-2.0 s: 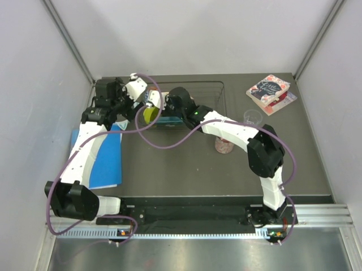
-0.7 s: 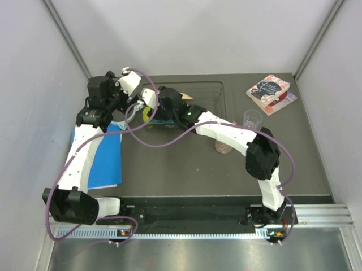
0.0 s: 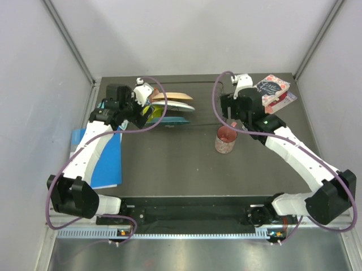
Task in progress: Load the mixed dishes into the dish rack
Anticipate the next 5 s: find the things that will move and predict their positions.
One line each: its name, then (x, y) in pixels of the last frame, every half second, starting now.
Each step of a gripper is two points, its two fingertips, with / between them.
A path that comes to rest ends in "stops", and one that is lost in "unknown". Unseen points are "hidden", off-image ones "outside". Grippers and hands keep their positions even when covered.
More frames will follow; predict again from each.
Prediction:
pink patterned mug: (225, 140) (225, 140) (225, 141) (221, 153) (214, 170) (208, 145) (201, 122) (193, 129) (185, 135) (182, 141) (181, 141)
robot's left gripper: (132, 106)/(147, 119) (133, 108)/(149, 121) (134, 100)/(150, 113) (138, 101)/(154, 115) (139, 101)/(155, 115) (140, 91)/(157, 104) (141, 93)/(156, 113) (161, 102)/(167, 124) (179, 115)/(180, 133) (177, 125)/(177, 129) (175, 120)/(175, 130)
robot's right gripper: (224, 107)/(243, 103) (229, 131)/(245, 130) (231, 138)/(235, 138) (228, 149)/(230, 149) (220, 168)/(221, 168) (213, 143)/(214, 143) (197, 124)/(196, 125) (193, 133)/(192, 134) (180, 140)/(180, 141) (176, 144)/(175, 145) (168, 142)/(168, 143)

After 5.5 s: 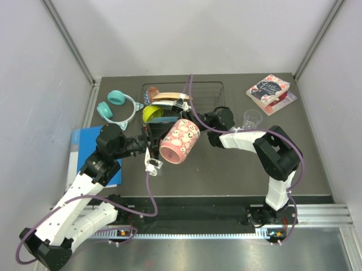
pink patterned mug: (179, 141) (182, 133) (179, 134) (183, 141) (194, 122) (211, 91) (218, 77) (217, 88) (213, 93) (214, 95) (215, 98)
robot's left gripper: (175, 126)/(175, 129) (174, 124)/(175, 128) (171, 123)/(172, 127) (176, 131)/(177, 134) (183, 118)/(184, 122) (197, 94)/(198, 98) (201, 86)/(203, 89) (203, 95)/(206, 97) (201, 101)/(204, 103) (202, 100)/(205, 102) (206, 108)/(209, 109)
robot's right gripper: (170, 144)/(169, 145) (170, 130)/(167, 138) (171, 125)/(167, 138) (190, 98)/(184, 112) (233, 83)/(225, 98) (242, 90)/(231, 100) (247, 114)/(236, 117) (245, 127)/(236, 127) (244, 129)/(235, 129) stops

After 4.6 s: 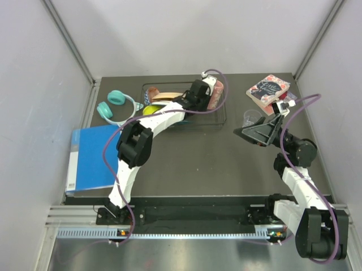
pink patterned mug: (214, 95) (216, 99) (208, 109) (206, 113) (205, 117) stops
black wire dish rack: (183, 104) (184, 104) (183, 108) (183, 110) (183, 113) stops
peach plate: (173, 97) (173, 97) (174, 98) (175, 100) (173, 103) stops
white plate: (173, 106) (173, 106) (172, 105) (172, 107) (171, 112) stops
teal plate: (168, 120) hidden hidden hidden (162, 126) (162, 126) (162, 126) (162, 126) (162, 126) (163, 127) (165, 128)
robot's left gripper: (204, 104)/(207, 106) (206, 109)/(209, 110) (200, 119)/(215, 125) (199, 123)/(215, 131) (196, 116)/(213, 124) (200, 101)/(218, 109) (106, 69)/(128, 69) (112, 98)/(131, 98) (115, 111)/(133, 113) (116, 116)/(134, 118) (125, 137)/(142, 139)
robot's right gripper: (243, 129)/(235, 129) (242, 131)/(234, 131) (242, 132)/(234, 132) (241, 132)/(234, 131) (239, 131)/(234, 131) (234, 126)/(235, 130) (227, 126)/(243, 130) (223, 132)/(239, 134) (229, 131)/(248, 133) (238, 120)/(258, 121) (238, 119)/(254, 120)

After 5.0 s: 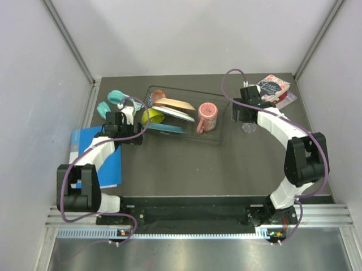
clear drinking glass: (252, 121) (253, 123) (253, 124) (227, 118) (215, 112) (205, 109) (195, 106) (192, 106) (188, 101) (211, 127) (213, 133)
robot's left gripper: (125, 137)/(142, 139) (123, 137)/(141, 140) (120, 120)/(138, 125) (143, 92)/(158, 103) (176, 98)/(180, 100) (187, 104)/(191, 106) (190, 105)/(195, 108) (188, 104)/(194, 107) (181, 98)/(191, 106) (205, 119)/(211, 129) (207, 125)/(214, 135)
robot's right gripper: (237, 119)/(254, 120) (246, 122)/(250, 122) (247, 121)/(247, 121) (233, 114)/(233, 114) (226, 107)/(226, 107) (214, 105)/(214, 105) (203, 101)/(203, 101) (200, 101)/(200, 101) (230, 110)/(225, 112) (233, 119)/(237, 120) (233, 123)/(239, 125)

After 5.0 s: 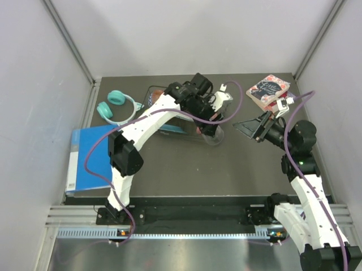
clear drinking glass: (213, 133) (211, 131) (210, 129) hidden hidden hidden (208, 128) (208, 127) (209, 130) stops
robot's left gripper: (207, 125)/(214, 136) (209, 120)/(215, 131) (206, 121)/(212, 132) (206, 124)/(213, 135) (207, 124)/(214, 134) (208, 123)/(214, 133) (204, 122)/(211, 133) (208, 117)/(216, 126) (206, 123)/(214, 132) stops
robot's right gripper: (233, 123)/(239, 125) (233, 125)/(239, 128) (233, 125)/(239, 128) (233, 127)/(238, 129) (233, 127)/(238, 129) (232, 128)/(238, 132) (232, 129)/(237, 133) (231, 130)/(236, 134) (231, 131)/(236, 135) stops

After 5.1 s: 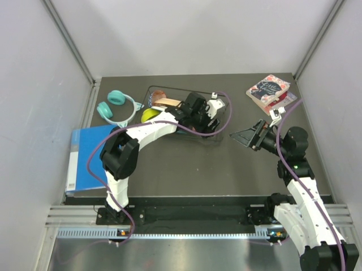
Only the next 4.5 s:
robot's left gripper: (206, 124)/(214, 135) (210, 122)/(217, 134) (210, 123)/(215, 135) (210, 122)/(215, 135) (210, 121)/(215, 133) (208, 120)/(216, 134) (206, 123)/(215, 137) (208, 119)/(217, 133) (182, 81)/(197, 95) (137, 113)/(156, 123)
robot's right gripper: (230, 134)/(236, 136) (229, 136)/(235, 138) (229, 137)/(235, 140) (229, 138)/(234, 141) (228, 138)/(234, 141) (228, 139)/(234, 142) (228, 139)/(234, 142) (229, 137)/(235, 140) (232, 124)/(250, 125) (218, 117)/(240, 115)

